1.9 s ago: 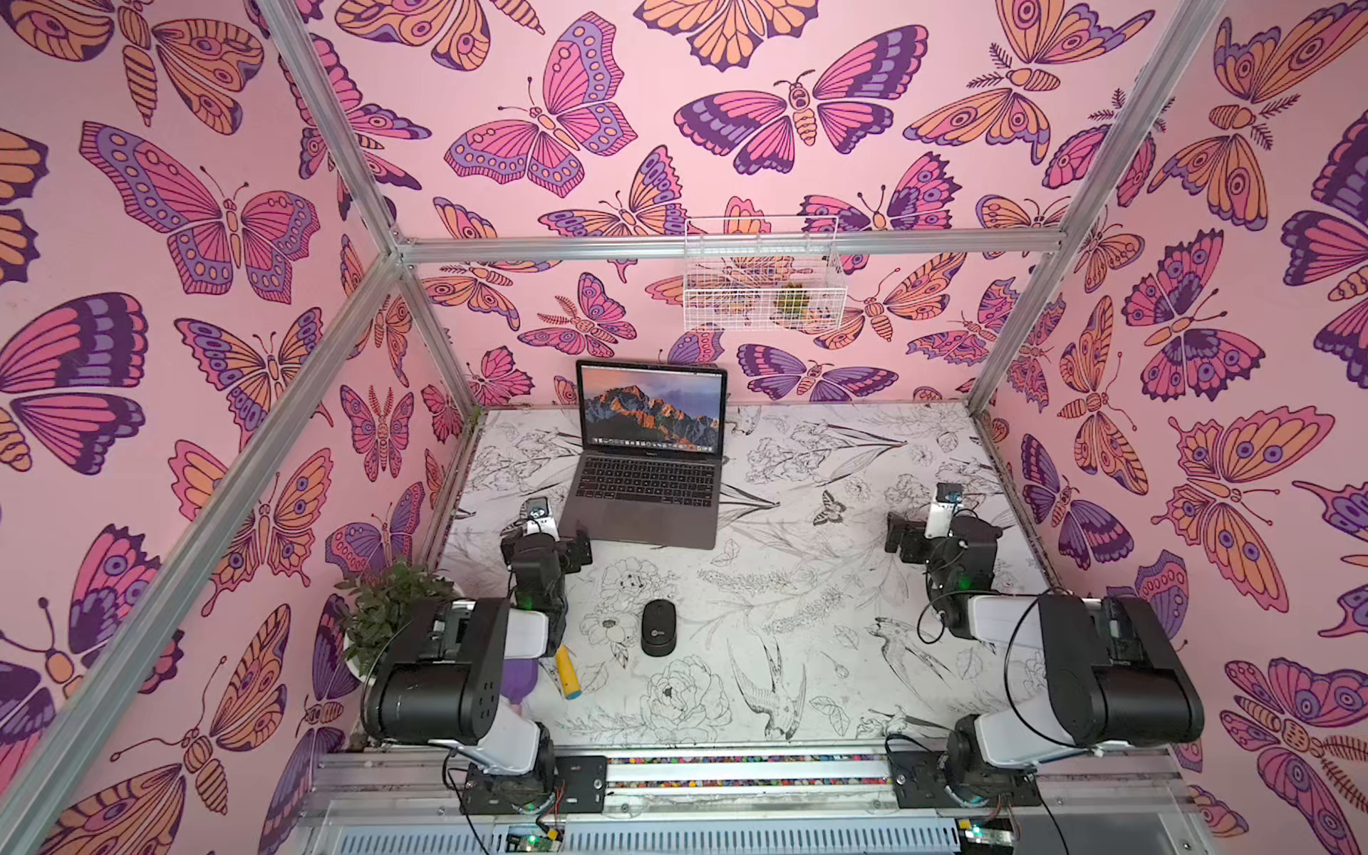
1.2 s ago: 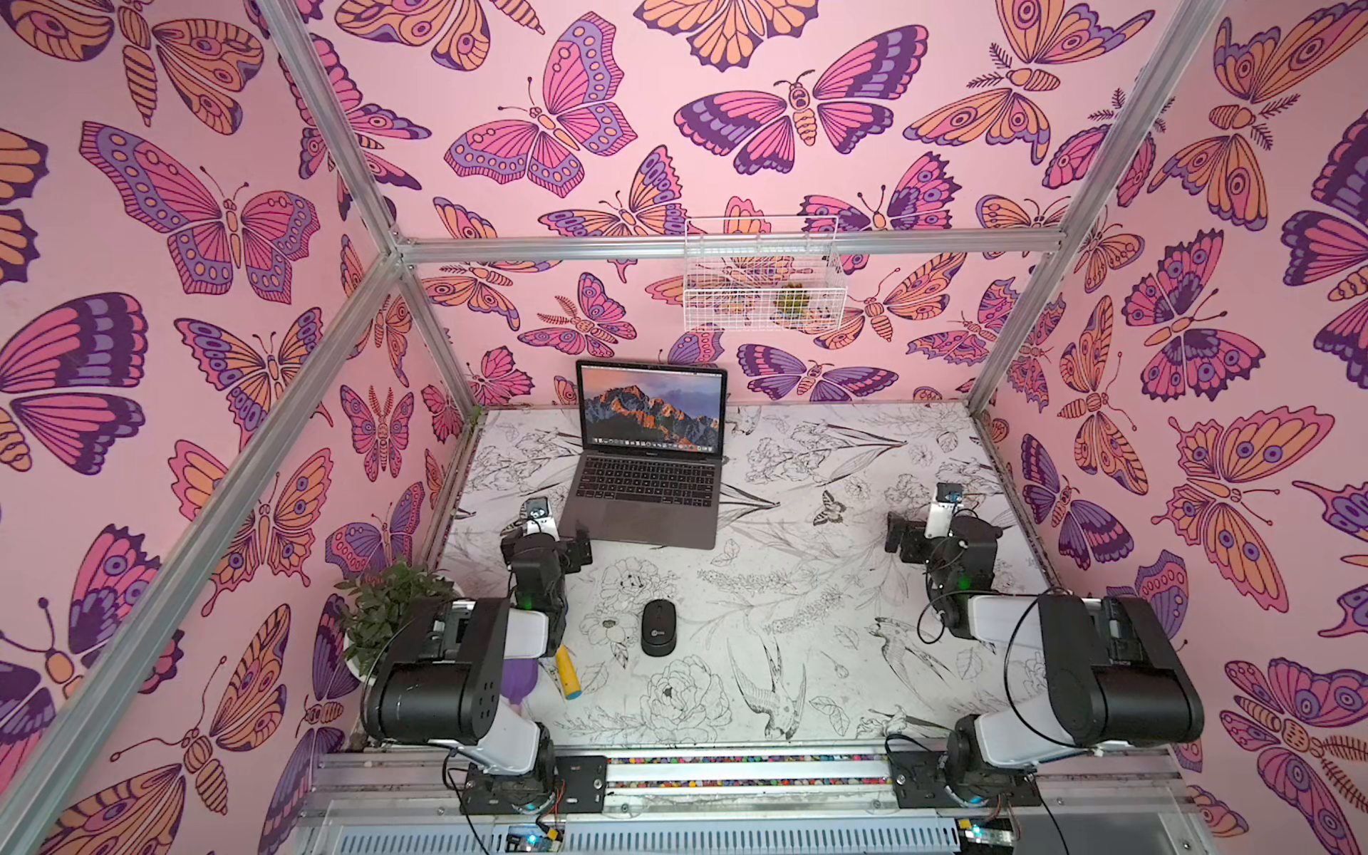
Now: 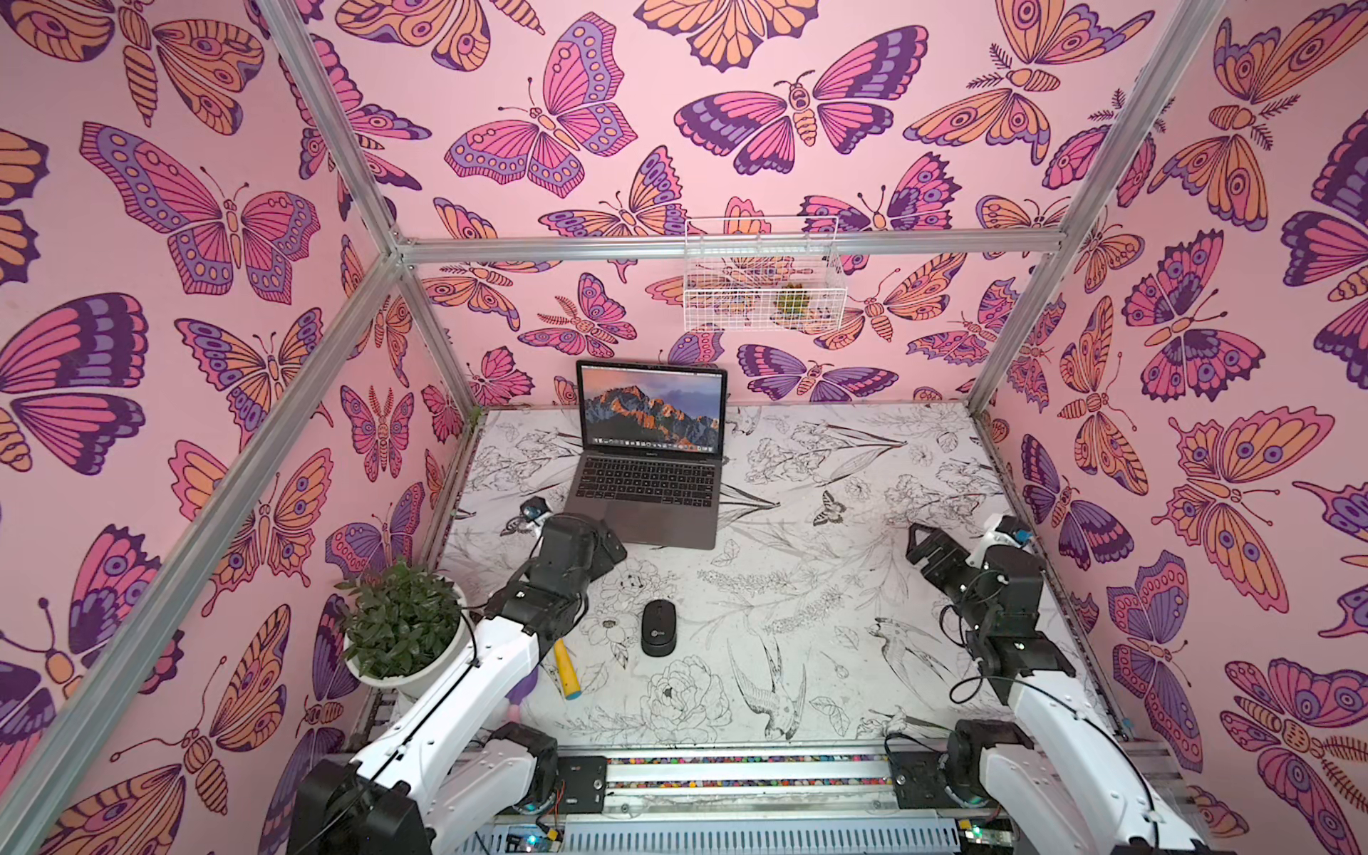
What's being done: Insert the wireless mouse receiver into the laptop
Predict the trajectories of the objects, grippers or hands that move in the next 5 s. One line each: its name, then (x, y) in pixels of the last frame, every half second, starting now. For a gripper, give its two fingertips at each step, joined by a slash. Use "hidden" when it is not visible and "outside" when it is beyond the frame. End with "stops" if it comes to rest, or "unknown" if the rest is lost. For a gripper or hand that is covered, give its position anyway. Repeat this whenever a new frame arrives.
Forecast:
black wireless mouse: (658, 626) (658, 626) (677, 619) (695, 613) (698, 612) (711, 606) (797, 528) (800, 566) (797, 582) (789, 573) (757, 571)
robot's left gripper: (559, 561)/(607, 531) (624, 646)/(675, 624) (714, 638)/(765, 625) (622, 620)/(676, 598) (587, 617)/(640, 591) (595, 606)/(649, 587) (663, 538)/(710, 567) (759, 541)/(774, 593) (780, 573)/(785, 597) (775, 576)/(780, 592) (753, 577)/(759, 588)
robot's right gripper: (912, 526)/(949, 557) (867, 578)/(898, 606) (803, 621)/(845, 625) (714, 652)/(743, 611) (697, 642)/(715, 601) (707, 634)/(719, 607) (786, 541)/(808, 528) (796, 584)/(817, 575) (780, 600)/(799, 593) (771, 582)/(796, 576) (777, 589)/(798, 540)

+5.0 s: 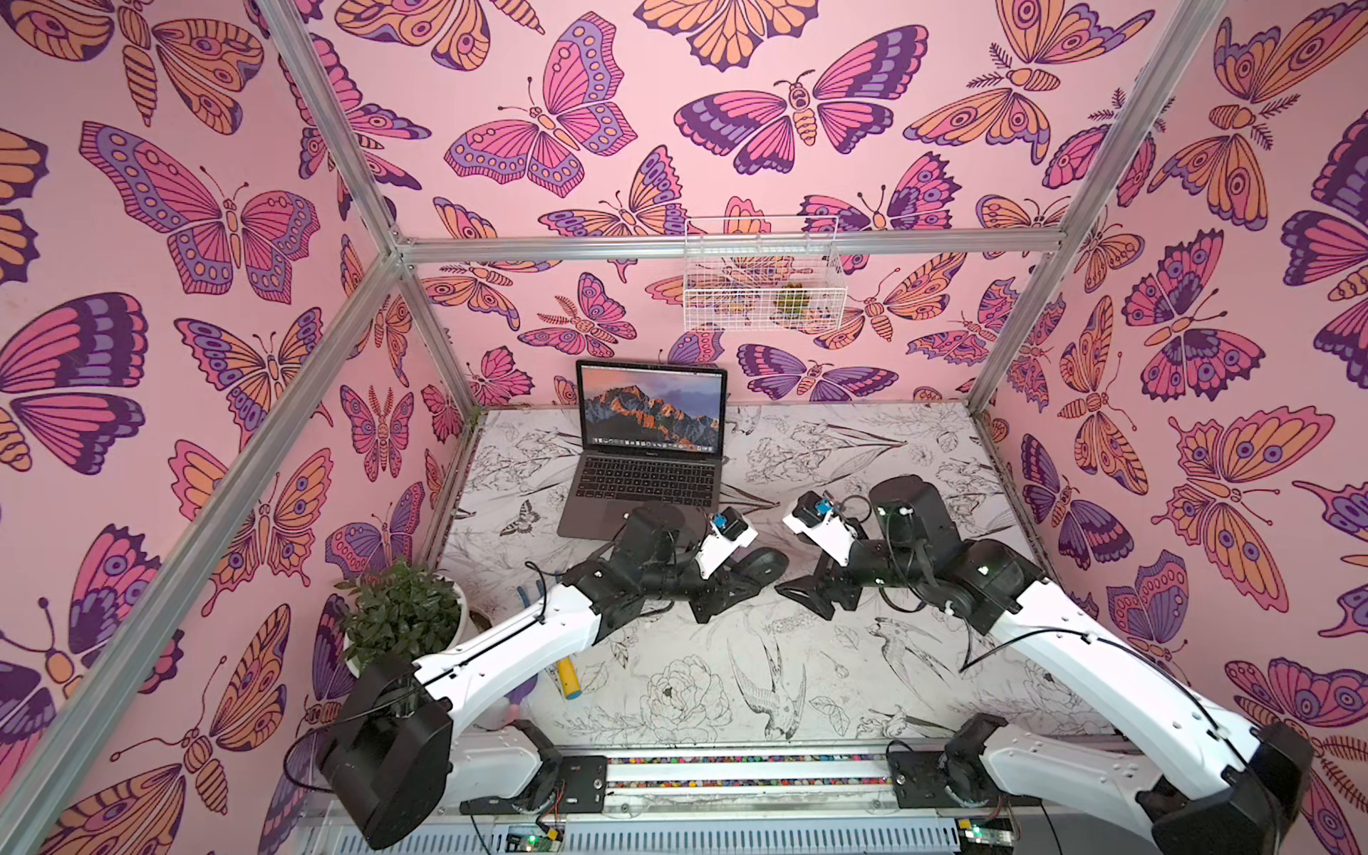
black wireless mouse: (755, 571) (753, 572) (750, 573) (748, 573) (750, 572) (738, 560) (710, 552) (694, 539) (702, 522) (718, 501) (722, 498)
black mouse battery cover: (772, 562) (770, 564) (768, 565) (765, 566) (767, 568) (764, 622) (742, 654) (735, 665) stops
robot's left gripper: (753, 578)/(759, 589) (754, 586)/(760, 597) (753, 585)/(759, 595) (753, 585)/(759, 596) (753, 578)/(759, 589) (737, 570)/(745, 578) (710, 564)/(720, 570) (691, 549)/(702, 553) (703, 511)/(715, 515) (722, 484)/(735, 491) (728, 484)/(741, 491)
robot's right gripper: (776, 588)/(796, 540) (764, 580)/(776, 542) (761, 586)/(769, 553) (766, 585)/(773, 562) (771, 581)/(778, 560) (783, 561)/(789, 549) (783, 577)/(811, 560) (748, 547)/(784, 552) (706, 497)/(730, 509) (716, 467)/(738, 486) (708, 472)/(736, 470)

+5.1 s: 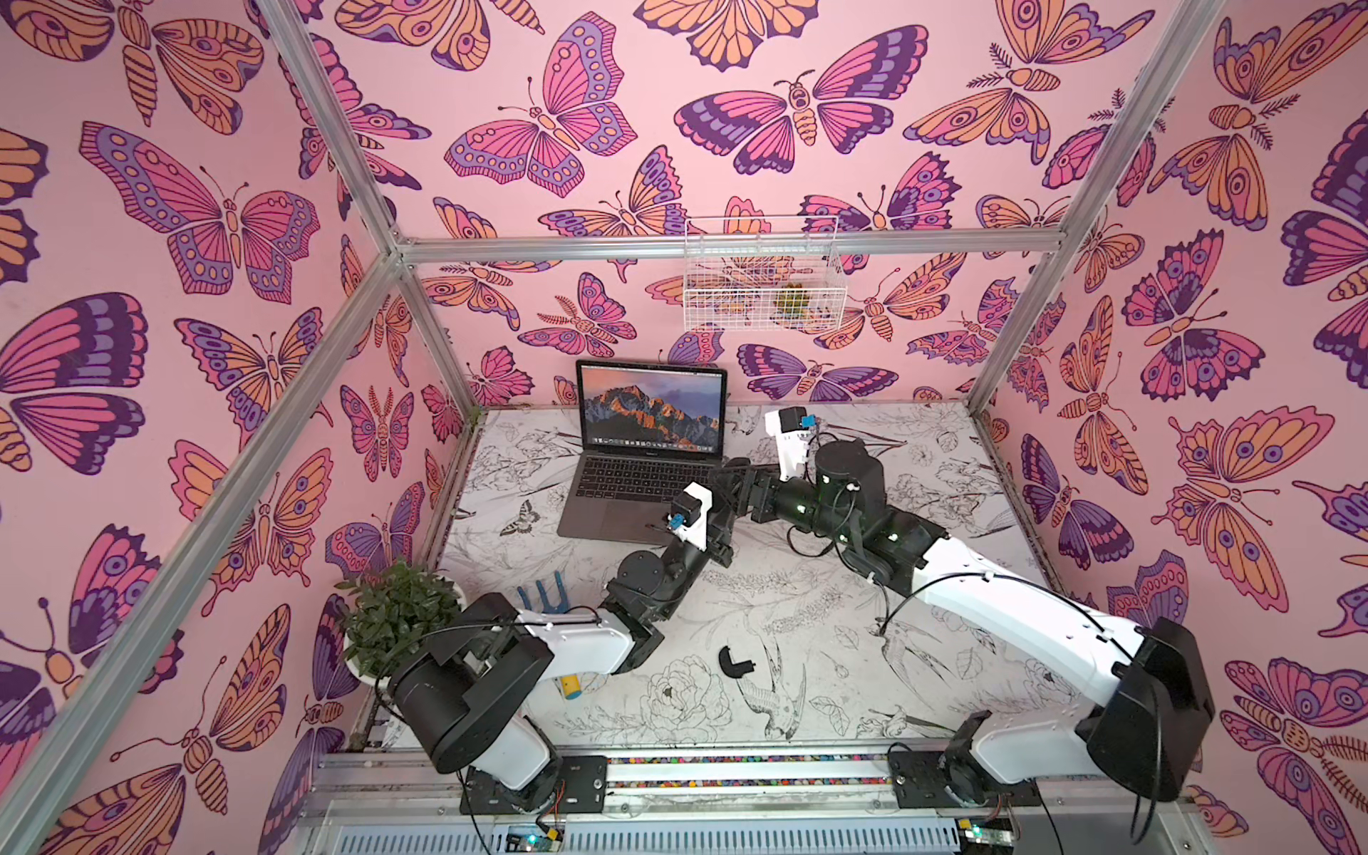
robot's left gripper: (728, 484)/(741, 491) (719, 477)/(751, 495) (729, 496)/(742, 503) (723, 493)/(736, 499) (718, 481)/(733, 486) (729, 463)/(745, 468) stops
robot's right gripper: (709, 474)/(734, 472) (712, 487)/(736, 472) (705, 501)/(730, 482) (713, 490)/(744, 477) (740, 455)/(754, 484) (745, 457)/(747, 479) (749, 457)/(748, 473) (743, 458)/(743, 472) (741, 457)/(741, 470) stops

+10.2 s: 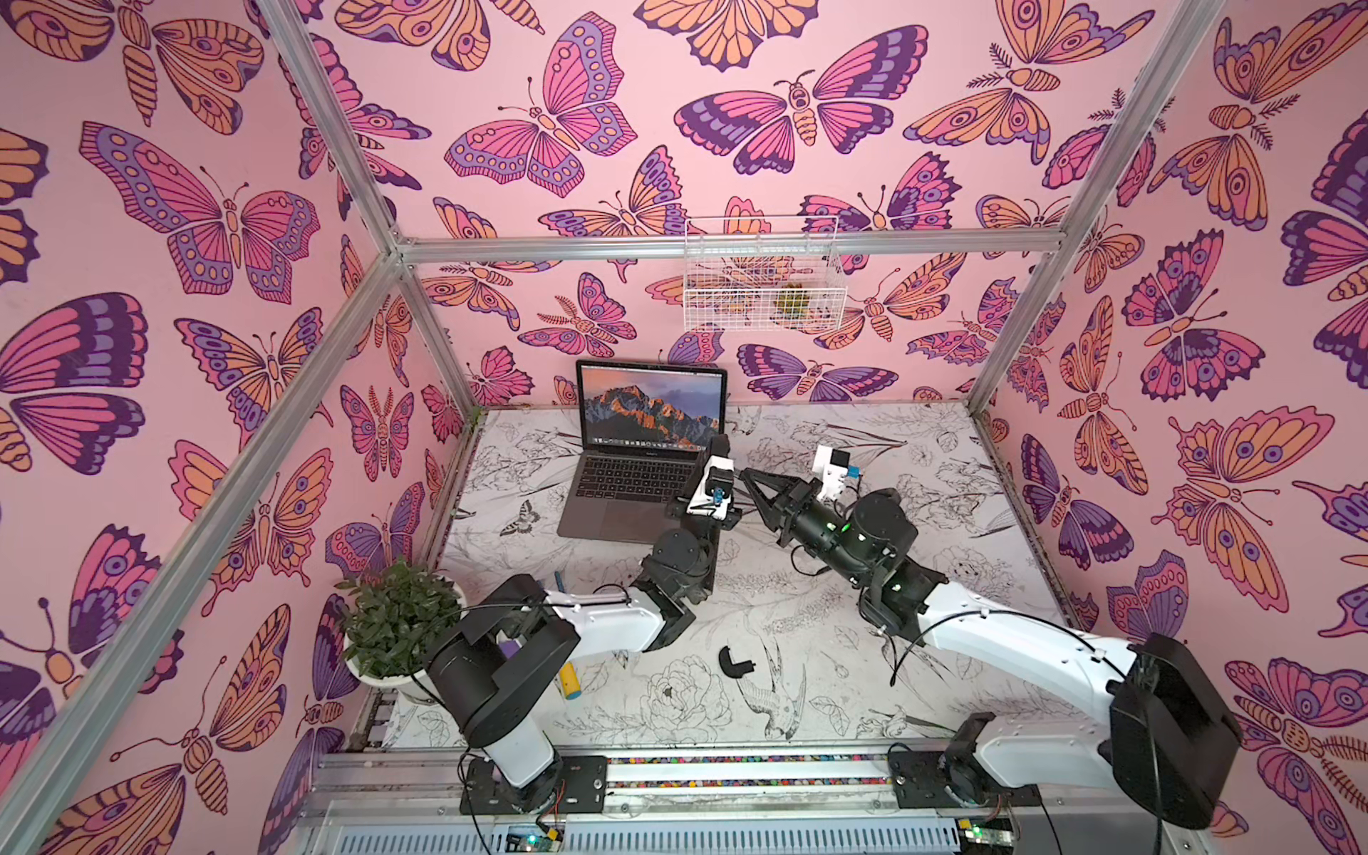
black wireless mouse: (716, 468) (701, 519) (704, 581) (701, 622) stops
small USB receiver: (740, 470) (814, 468) (828, 497) (823, 526) (808, 520) (796, 517) (791, 520) (757, 523) (726, 523) (720, 538) (724, 561)
open gray laptop: (648, 457) (648, 457) (648, 457) (648, 457) (648, 457) (648, 457) (648, 457) (648, 457) (650, 457) (656, 470) (664, 492)
robot's left gripper: (705, 453)/(720, 457) (698, 507)/(709, 516) (694, 591)/(696, 604) (685, 594)/(684, 631) (621, 513)/(673, 546) (562, 481)/(587, 469) (565, 470)/(566, 469) (580, 462)/(581, 461) (582, 459)/(583, 458) (606, 456)/(608, 455) (610, 468)/(622, 463)
robot's right gripper: (744, 472)/(744, 474) (818, 469)/(818, 471) (834, 514)/(836, 515) (826, 525)/(827, 526) (808, 523)/(810, 524) (796, 514)/(798, 515) (798, 516)/(800, 517) (755, 527)/(758, 528) (726, 517)/(728, 518) (708, 548)/(710, 549) (723, 563)/(726, 563)

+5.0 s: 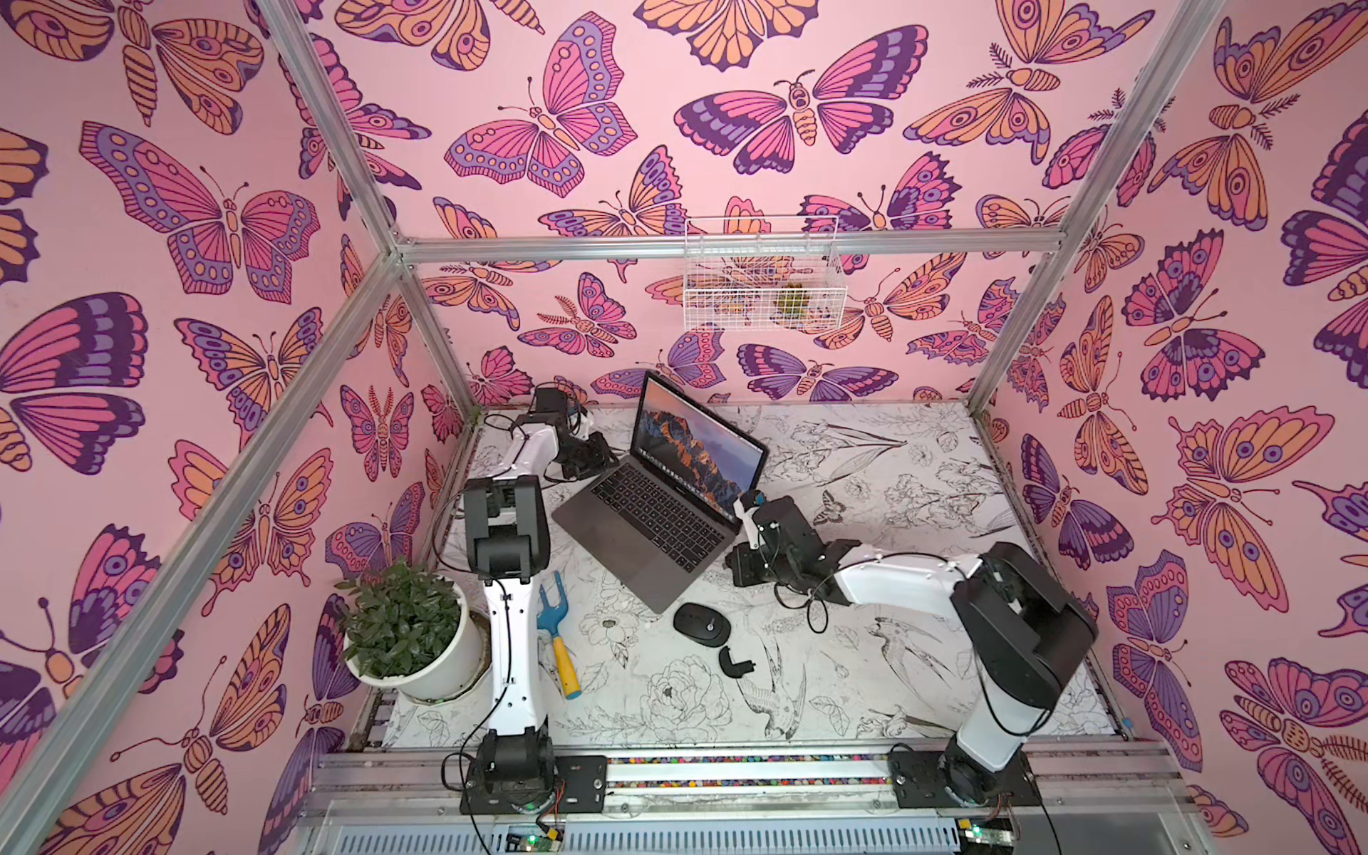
robot's left gripper: (609, 469)/(622, 463) (567, 494)/(607, 470) (530, 489)/(570, 462) (533, 489)/(570, 460) (518, 511)/(549, 475) (520, 512)/(550, 477) (527, 511)/(557, 478) (530, 517)/(560, 484) (530, 515)/(560, 482) (551, 501)/(582, 470) (558, 501)/(591, 473)
robot's right gripper: (726, 561)/(729, 561) (733, 577)/(734, 574) (718, 568)/(717, 565) (745, 598)/(741, 570) (715, 549)/(735, 538) (717, 568)/(738, 562) (718, 575)/(734, 570) (719, 575)/(731, 571) (722, 574)/(730, 571) (736, 574)/(743, 571) (727, 565)/(732, 562)

